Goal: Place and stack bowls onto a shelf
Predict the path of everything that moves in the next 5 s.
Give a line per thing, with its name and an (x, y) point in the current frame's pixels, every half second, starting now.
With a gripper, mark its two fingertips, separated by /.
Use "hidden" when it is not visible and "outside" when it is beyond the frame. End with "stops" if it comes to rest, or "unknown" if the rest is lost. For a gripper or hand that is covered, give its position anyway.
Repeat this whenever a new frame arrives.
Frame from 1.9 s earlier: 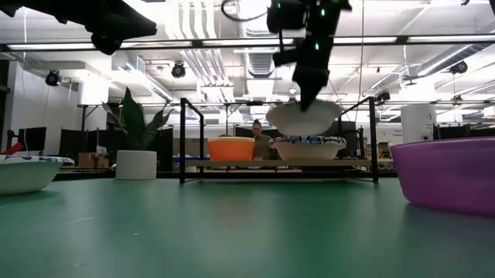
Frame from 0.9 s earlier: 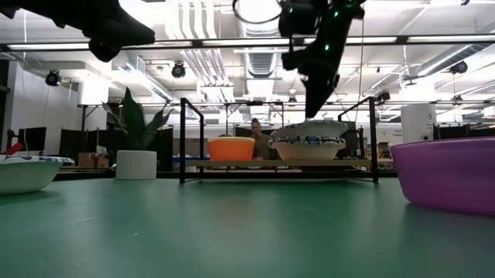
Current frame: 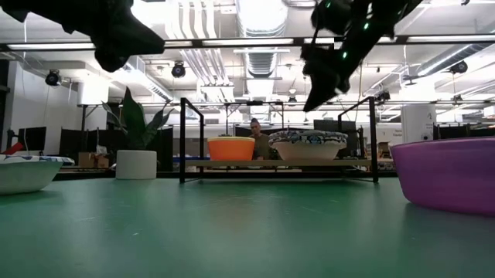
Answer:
green plastic bowl: hidden hidden hidden hidden hidden hidden (5, 76) (72, 89) (157, 106) (225, 122) (227, 132)
robot's left gripper: (162, 47)/(162, 43) (160, 63)/(161, 59) (87, 63)/(85, 56) outside outside outside outside (203, 42)/(203, 42) (218, 69)/(218, 69) (216, 107)/(216, 107) (218, 108)/(218, 108)
robot's right gripper: (304, 110)/(304, 110) (317, 71)/(317, 71) (323, 60)/(323, 60) (321, 59)/(321, 59) (319, 60)/(319, 60) (320, 61)/(320, 61) (320, 61)/(320, 62) (323, 60)/(323, 60) (328, 62)/(328, 63) (331, 66)/(331, 66) (331, 66)/(330, 66)

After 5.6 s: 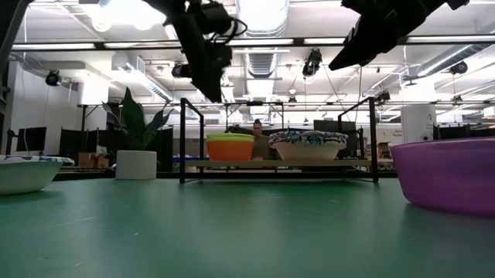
purple plastic bowl: (472, 176) (472, 176) (472, 176) (472, 176) (472, 176) (471, 176) (468, 176) (456, 176) (441, 176) stops
robot's left gripper: (216, 102)/(220, 101) (206, 64)/(208, 58) (133, 98)/(132, 97) (178, 66)/(171, 64) (161, 60)/(157, 55) (160, 61)/(156, 56) (158, 62)/(153, 58) (152, 64)/(145, 60) (144, 63)/(137, 58) (146, 61)/(139, 57) (148, 62)/(142, 58)
robot's right gripper: (330, 66)/(330, 66) (325, 59)/(325, 59) (318, 55)/(318, 55) (323, 69)/(323, 69) (357, 102)/(355, 104) (428, 127)/(403, 137) (425, 180)/(404, 179) (317, 95)/(317, 95) (296, 71)/(296, 71) (375, 132)/(375, 132) (384, 127)/(365, 136)

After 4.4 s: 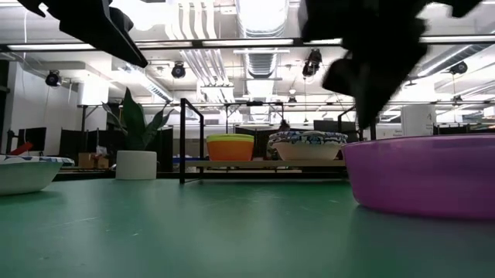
purple plastic bowl: (441, 176) (441, 176) (415, 156) (301, 76) (245, 90) (232, 116) (231, 141) stops
robot's left gripper: (144, 64)/(137, 60) (148, 60)/(141, 55) (150, 65)/(142, 62) (156, 60)/(152, 60) (148, 47)/(143, 44) (144, 51)/(139, 48) (144, 51)/(139, 49) (143, 52)/(139, 49) (136, 58)/(132, 52) (40, 123)/(49, 113) outside/(0, 136)
robot's right gripper: (362, 126)/(362, 126) (382, 126)/(368, 133) (396, 183)/(383, 184) (280, 79)/(280, 79) (258, 92)/(258, 92) (244, 117)/(244, 117) (241, 119)/(246, 122) (242, 104)/(244, 105) (246, 82)/(246, 84) (302, 47)/(300, 50) (327, 20)/(325, 22)

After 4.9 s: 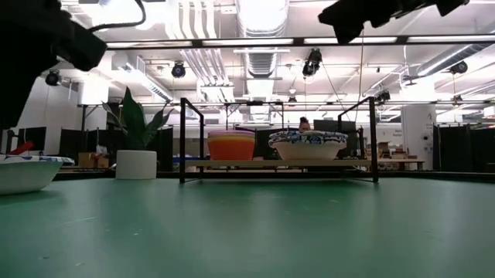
white paper bowl with patterned rim: (12, 175) (12, 175) (116, 129) (219, 84) (284, 90) (294, 113) (308, 139) stops
robot's left gripper: outside/(3, 127) (2, 163)/(11, 169) outside outside (279, 77)/(279, 77) (293, 104)/(293, 104) (299, 95)/(301, 99) (288, 57)/(288, 52) (236, 20)/(233, 11) (160, 18)/(155, 9) (123, 23)/(117, 13)
robot's right gripper: (322, 14)/(320, 16) (335, 33)/(332, 35) (357, 31)/(354, 34) (382, 21)/(379, 24) (393, 12)/(389, 14) (395, 15)/(391, 18) (395, 15)/(391, 18) (391, 19)/(387, 20) (406, 6)/(402, 7) outside (408, 9)/(404, 11)

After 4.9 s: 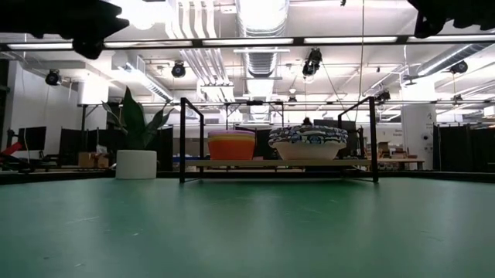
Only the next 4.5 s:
robot's left gripper: (127, 20)/(121, 11) (117, 37)/(111, 28) (120, 41)/(114, 32) stops
robot's right gripper: (403, 10)/(399, 12) (411, 15)/(407, 17) (409, 39)/(405, 41) (387, 58)/(385, 59) stops

